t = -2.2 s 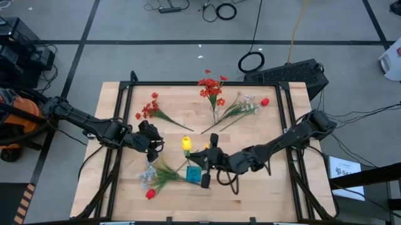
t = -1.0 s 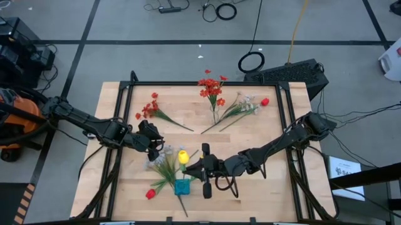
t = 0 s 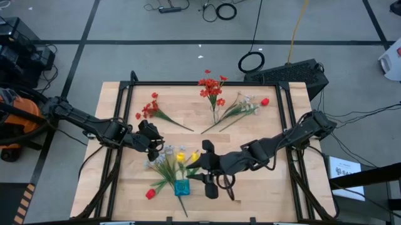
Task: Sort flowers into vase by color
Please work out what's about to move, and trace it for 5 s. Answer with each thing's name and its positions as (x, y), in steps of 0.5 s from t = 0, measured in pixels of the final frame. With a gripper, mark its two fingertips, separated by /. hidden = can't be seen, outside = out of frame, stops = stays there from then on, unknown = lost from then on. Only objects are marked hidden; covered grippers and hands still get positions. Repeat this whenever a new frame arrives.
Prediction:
red flower bunch: (157, 112) (157, 112) (157, 112) (157, 112) (157, 112) (157, 112) (157, 112) (156, 111) (159, 106) (162, 101) (167, 94)
robot's left gripper: (163, 138)/(165, 142) (163, 138)/(165, 141) (163, 140)/(164, 144) (163, 141)/(164, 145) (164, 133)/(165, 136) (162, 117)/(165, 118) (162, 117)/(166, 115) (164, 118)/(168, 116) (161, 118)/(165, 116) (163, 116)/(163, 116) (168, 99)/(168, 99)
robot's right gripper: (187, 176)/(187, 168) (205, 161)/(207, 155) (235, 144)/(239, 143) (232, 148)/(235, 148) (243, 128)/(246, 129) (252, 121)/(255, 121) (253, 118)/(256, 118) (253, 118)/(256, 117) (253, 118)/(256, 117) (254, 118)/(257, 118) (256, 125)/(259, 123)

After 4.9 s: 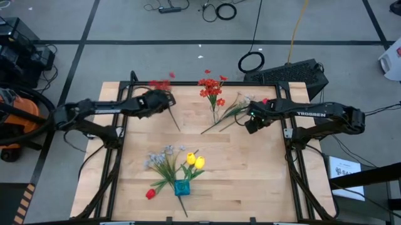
red flower bunch: (164, 97) (179, 83) (181, 78) (190, 84) (202, 85) (212, 88) (216, 91) (214, 93) (209, 98) (207, 101) (206, 101)
robot's left gripper: (167, 104)/(167, 103) (180, 92)/(181, 92) (183, 89)/(184, 90) (195, 96)/(195, 97) (210, 94)/(210, 95) (212, 96)/(213, 96) (214, 99)/(214, 100) (213, 99)/(214, 101) (208, 102)/(210, 107) (196, 108)/(198, 112) (175, 117)/(178, 120)
robot's right gripper: (258, 124)/(260, 123) (244, 124)/(246, 122) (241, 126)/(243, 125) (240, 128)/(242, 127) (239, 128)/(241, 126) (239, 128)/(241, 126) (239, 127)/(241, 125) (239, 127)/(241, 125) (239, 126)/(241, 125) (239, 123)/(241, 122) (240, 122)/(242, 122)

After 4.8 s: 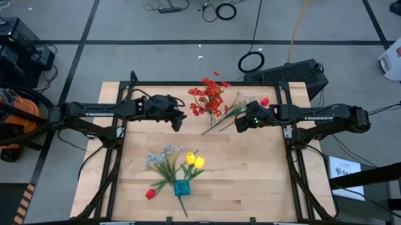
robot's left gripper: (184, 113)/(186, 116) (165, 125)/(168, 127) (160, 135)/(164, 136) (168, 158)/(171, 157) (166, 159)/(170, 158) (160, 141)/(163, 142) (149, 130)/(152, 131) stops
robot's right gripper: (240, 122)/(242, 121) (245, 126)/(248, 126) (254, 123)/(255, 123) (256, 120)/(256, 120) (253, 114)/(253, 114) (248, 111)/(248, 111) (238, 118)/(239, 118) (232, 122)/(235, 123) (229, 113)/(234, 116) (228, 113)/(231, 118) (234, 109)/(234, 110)

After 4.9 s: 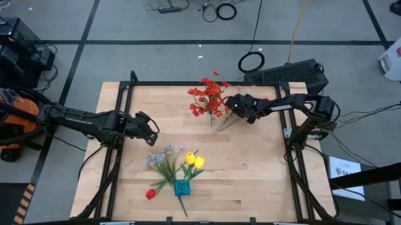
white flower bunch: (237, 108) (234, 96) (243, 123) (247, 146) (239, 150) (237, 151) (237, 151) (236, 152) (242, 166) (242, 159) (218, 162)
red tulip: (249, 112) (258, 117) stops
robot's right gripper: (233, 110)/(234, 111) (231, 103)/(232, 103) (250, 128)/(250, 128) (249, 150)/(249, 150) (245, 155)/(248, 152) (254, 167)/(257, 162) (251, 167)/(254, 161) (252, 163)/(253, 163) (259, 177)/(259, 177) (250, 183)/(250, 183) (224, 180)/(224, 180)

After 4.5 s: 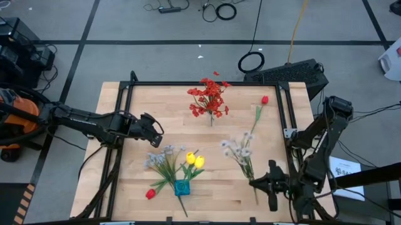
white flower bunch: (242, 159) (218, 162) (194, 166) (170, 168) (166, 168) (161, 175) (158, 180) stops
robot's left gripper: (156, 132)/(159, 134) (157, 134)/(159, 137) (157, 134)/(159, 137) (157, 135)/(158, 138) (157, 136)/(158, 139) (157, 136)/(158, 139) (157, 136)/(158, 139) (157, 136)/(158, 139) (148, 135)/(150, 138) (142, 144)/(145, 145) (145, 162)/(148, 162)
robot's right gripper: (250, 183)/(250, 183) (224, 180)/(224, 180) (184, 182)/(184, 182) (177, 178)/(177, 178) (175, 179)/(175, 179) (174, 185)/(176, 181) (181, 188)/(183, 181) (200, 178)/(201, 174) (229, 171)/(229, 171) (239, 170)/(239, 170) (245, 162)/(245, 162)

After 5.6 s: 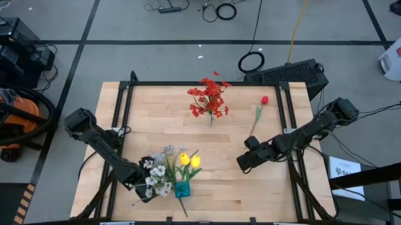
light blue flower bunch: (167, 169) (172, 167) (173, 161) (158, 145) (149, 135) (149, 133) (151, 135) (154, 136) (156, 135) (158, 129) (166, 109)
white flower bunch: (159, 180) (160, 179) (170, 176) (161, 177) (158, 178) stops
red tulip: (165, 181) (165, 181) (165, 180) (151, 176) (145, 174) stops
robot's left gripper: (160, 175)/(163, 175) (165, 172)/(168, 171) (166, 163)/(168, 163) (147, 149)/(148, 149) (140, 133)/(141, 133) (144, 133)/(147, 133) (144, 140)/(148, 141) (145, 146)/(148, 147) (148, 147)/(151, 148) (152, 141)/(152, 141) (161, 119)/(161, 119)

